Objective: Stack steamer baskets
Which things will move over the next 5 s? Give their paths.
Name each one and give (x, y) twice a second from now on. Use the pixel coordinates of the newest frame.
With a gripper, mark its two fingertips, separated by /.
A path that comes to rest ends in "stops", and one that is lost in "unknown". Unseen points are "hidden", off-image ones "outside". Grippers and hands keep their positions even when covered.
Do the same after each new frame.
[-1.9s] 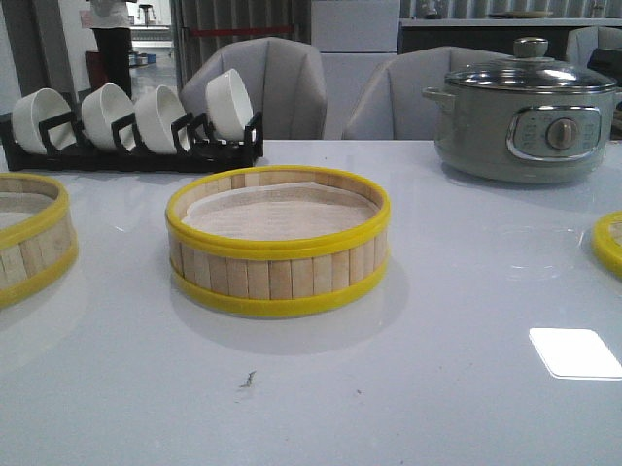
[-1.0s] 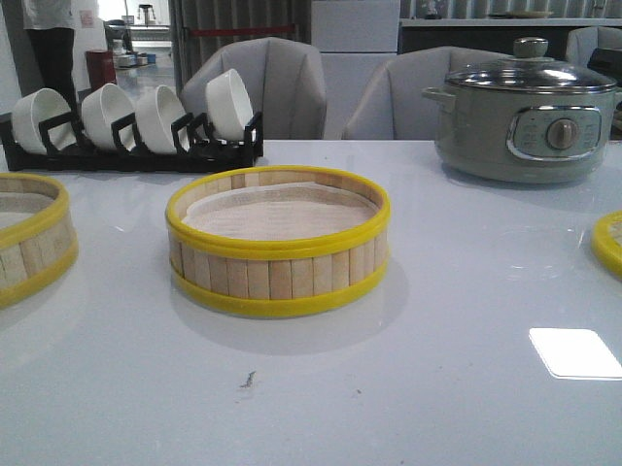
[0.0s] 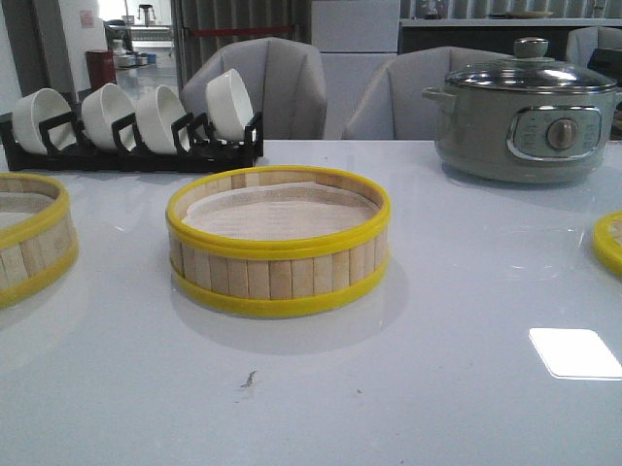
left gripper: outside outside outside outside outside outside outside outside outside (2, 169)/(57, 186) (4, 204)/(69, 221)

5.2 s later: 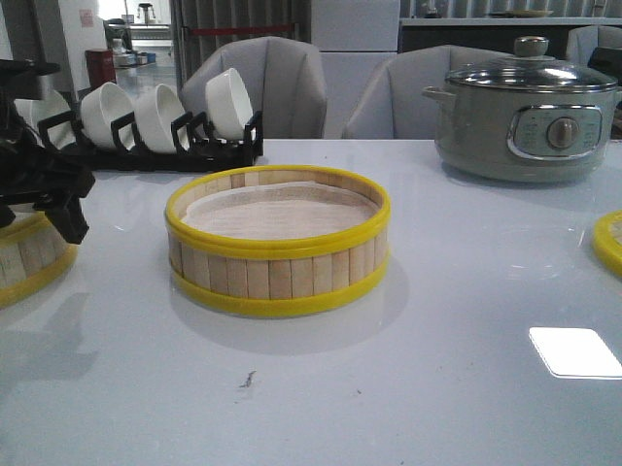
bamboo steamer basket with yellow rims: (23, 239) (19, 238) (50, 165) (131, 169) (214, 176) (268, 181) (274, 181) stops
left gripper: (5, 225)/(77, 242) (27, 228)/(55, 239) (108, 134)/(136, 147) (201, 143)/(229, 155) (294, 155)/(322, 167) (355, 165)/(383, 177) (362, 171)/(391, 184) (364, 137)/(412, 150) (377, 69)/(413, 75) outside outside

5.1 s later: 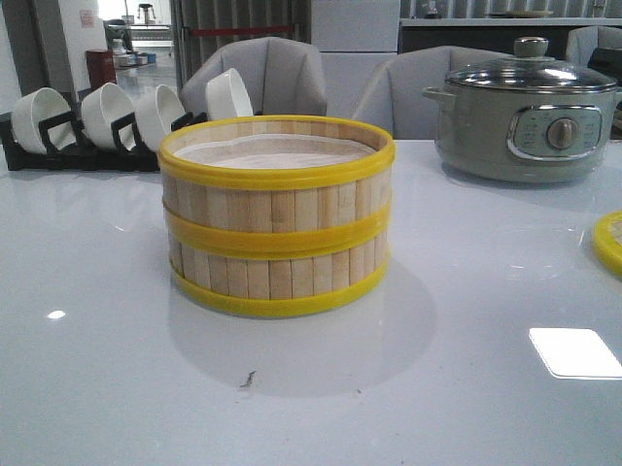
woven steamer lid with yellow rim: (612, 243) (612, 243) (612, 243) (612, 243) (612, 243) (612, 243) (612, 243) (612, 243) (612, 243) (612, 243) (606, 208)

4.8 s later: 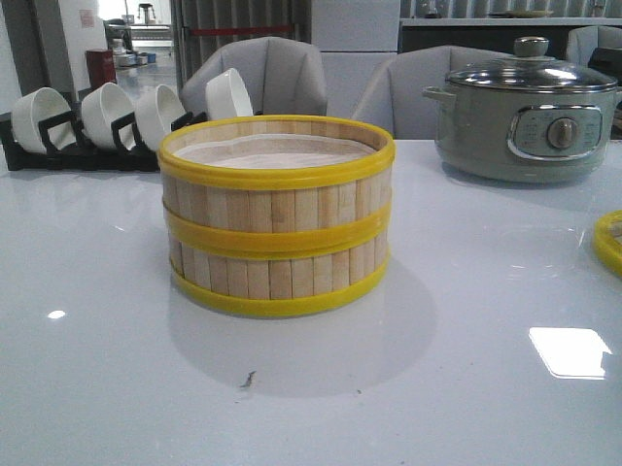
woven steamer lid with yellow rim: (612, 243) (593, 153) (444, 29) (277, 109) (274, 126) (275, 135) stops
right gripper: outside outside outside (267, 67)/(297, 65) (263, 88)/(293, 85) (263, 95)/(292, 92) (262, 77)/(297, 74) (261, 41)/(307, 38) outside outside outside

